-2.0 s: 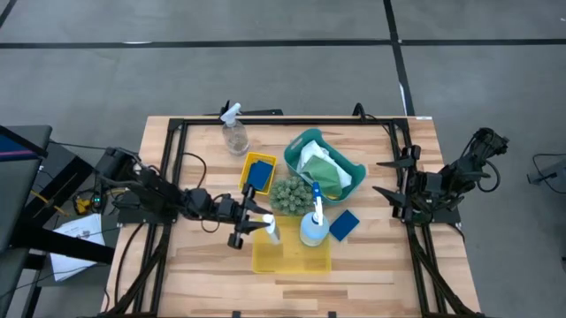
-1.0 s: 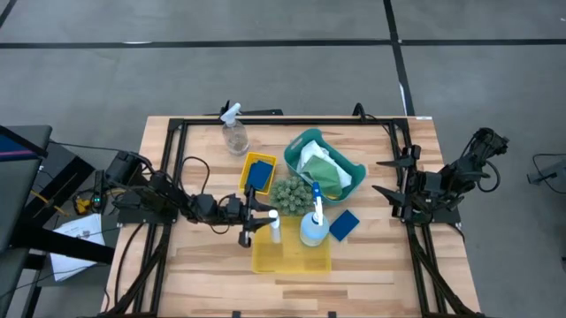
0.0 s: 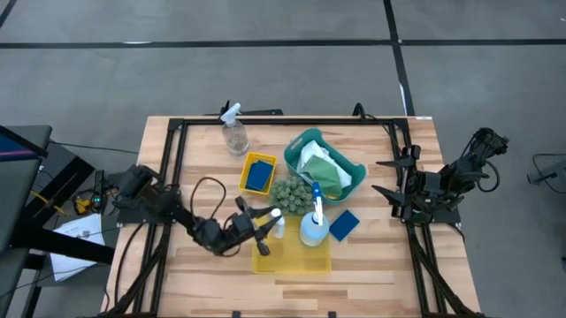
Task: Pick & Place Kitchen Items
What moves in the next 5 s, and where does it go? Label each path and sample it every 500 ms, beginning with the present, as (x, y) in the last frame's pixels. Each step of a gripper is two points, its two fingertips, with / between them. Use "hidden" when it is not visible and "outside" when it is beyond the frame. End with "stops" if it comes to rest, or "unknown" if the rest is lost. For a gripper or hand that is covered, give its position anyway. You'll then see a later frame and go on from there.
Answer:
small white bottle: (278, 223) (276, 221) (273, 220) (274, 219) (279, 218) (282, 218) (285, 221) (288, 224) stops
robot's left gripper: (278, 208)/(281, 215) (277, 203)/(282, 209) (272, 204)/(277, 209) (270, 200)/(276, 204) (275, 198)/(280, 203) (280, 200)/(285, 205) (286, 209)/(290, 214) (290, 210)/(294, 217) (292, 213)/(297, 221) stops

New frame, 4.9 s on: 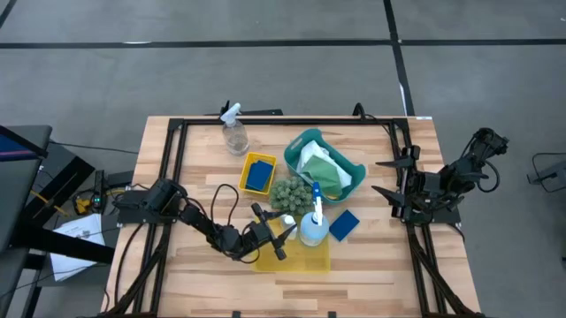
robot's left gripper: (290, 211)/(297, 224) (284, 206)/(292, 222) (257, 201)/(261, 218) (235, 194)/(236, 209) (233, 189)/(236, 203) (231, 178)/(237, 191) (234, 162)/(242, 172) (234, 140)/(244, 152) (218, 119)/(231, 126) (222, 121)/(234, 129) (223, 119)/(237, 127)

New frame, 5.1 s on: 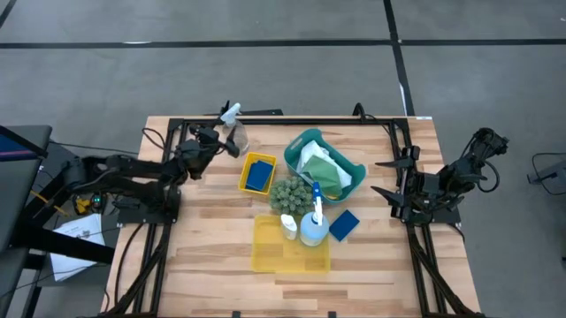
clear spray bottle: (234, 132) (234, 131) (234, 131) (234, 131) (231, 130) (227, 132) (226, 145) (234, 165) (234, 187) (237, 201) (246, 213)
robot's left gripper: (222, 117)/(237, 126) (222, 114)/(237, 121) (223, 112)/(235, 118) (228, 115)/(234, 118) (226, 113)/(232, 116) (219, 116)/(226, 121) (218, 128)/(223, 135) (228, 145)/(231, 152) (232, 168)/(230, 176) (234, 184)/(231, 193) (246, 195)/(241, 204)

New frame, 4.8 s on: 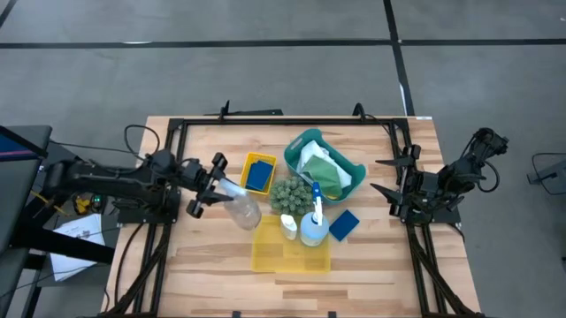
clear spray bottle: (241, 207) (253, 223) (264, 240) (270, 242) (276, 243) (281, 249) (281, 245) (280, 241) (278, 237) (277, 233) (277, 232)
robot's left gripper: (238, 188)/(233, 197) (255, 211)/(249, 220) (267, 234)/(260, 243) (274, 240)/(267, 248) (280, 242)/(273, 251) (286, 245)/(280, 254) (289, 243)/(284, 252) (284, 237)/(280, 246) (280, 234)/(277, 243) (279, 228)/(277, 238) (280, 226)/(278, 235)

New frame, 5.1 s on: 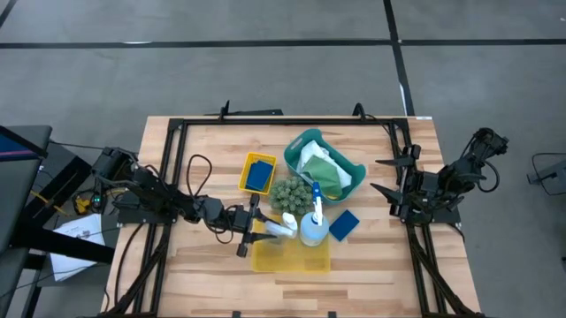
clear spray bottle: (277, 232) (275, 228) (273, 225) stops
robot's left gripper: (280, 225)/(278, 235) (279, 222)/(278, 231) (278, 216)/(277, 225) (278, 212)/(278, 221) (278, 211)/(278, 221) (278, 210)/(277, 227) (265, 220)/(261, 239) (262, 216)/(260, 234) (263, 205)/(263, 224) (262, 202)/(263, 222) (255, 212)/(254, 231)

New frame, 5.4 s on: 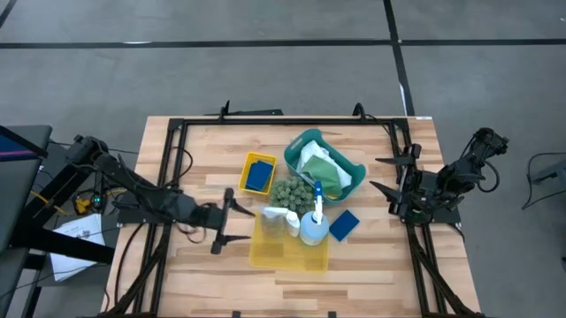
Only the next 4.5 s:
blue sponge: (344, 225) (344, 225) (344, 225) (344, 225) (344, 225) (344, 225) (345, 226) (346, 227) (350, 234) (350, 238)
robot's left gripper: (256, 218)/(252, 238) (222, 197)/(219, 222) (221, 200)/(220, 225) stops
robot's right gripper: (371, 182)/(375, 161) (367, 168)/(376, 150) (359, 194)/(362, 174) (345, 234)/(347, 218) (349, 223)/(360, 216) (351, 224)/(363, 218) (351, 224)/(360, 219) (356, 224)/(357, 223) (361, 231)/(361, 231) (364, 234)/(364, 234)

